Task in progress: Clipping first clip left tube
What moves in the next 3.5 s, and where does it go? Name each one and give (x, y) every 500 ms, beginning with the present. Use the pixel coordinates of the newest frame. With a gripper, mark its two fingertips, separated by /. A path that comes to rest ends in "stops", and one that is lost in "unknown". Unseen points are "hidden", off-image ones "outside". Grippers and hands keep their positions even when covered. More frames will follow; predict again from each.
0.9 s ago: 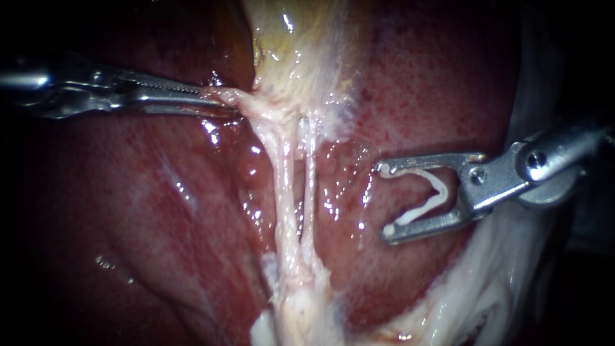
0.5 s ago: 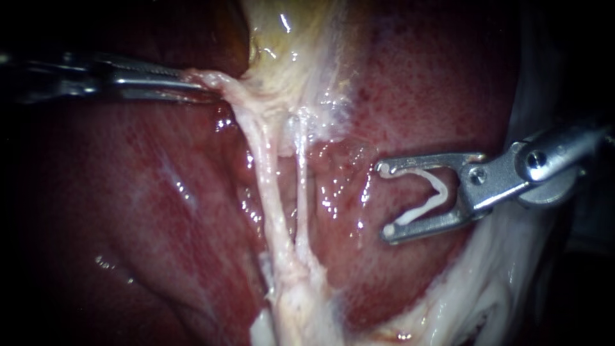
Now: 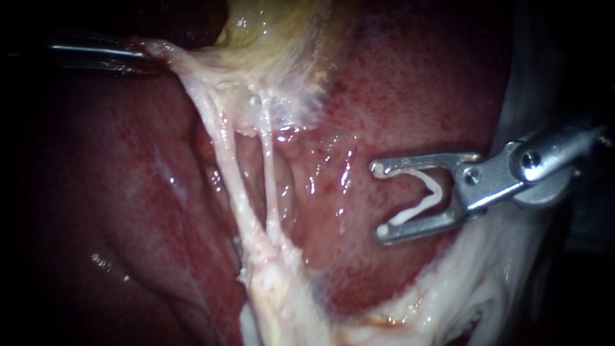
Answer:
white surgical clip: (412, 197) (368, 211) (324, 226) (301, 232) (279, 241) (257, 260) (251, 269) (249, 264)
gallbladder with two pale tubes: (261, 94) (265, 97) (269, 99) (270, 100) (270, 100) (270, 102) (269, 105) (270, 108)
left gripper: (165, 47)/(170, 69) (174, 51)/(179, 73) (184, 55)/(188, 76) (187, 57)/(191, 78) (188, 57)/(191, 78) (189, 58)/(192, 79) (190, 60)/(194, 82) (191, 63)/(195, 86)
right gripper: (371, 167)/(379, 235) (331, 184)/(335, 248) (292, 201)/(291, 261) (271, 208)/(269, 266) (249, 216)/(247, 276) (219, 235)/(225, 295) (214, 250)/(217, 300) (214, 259)/(215, 272)

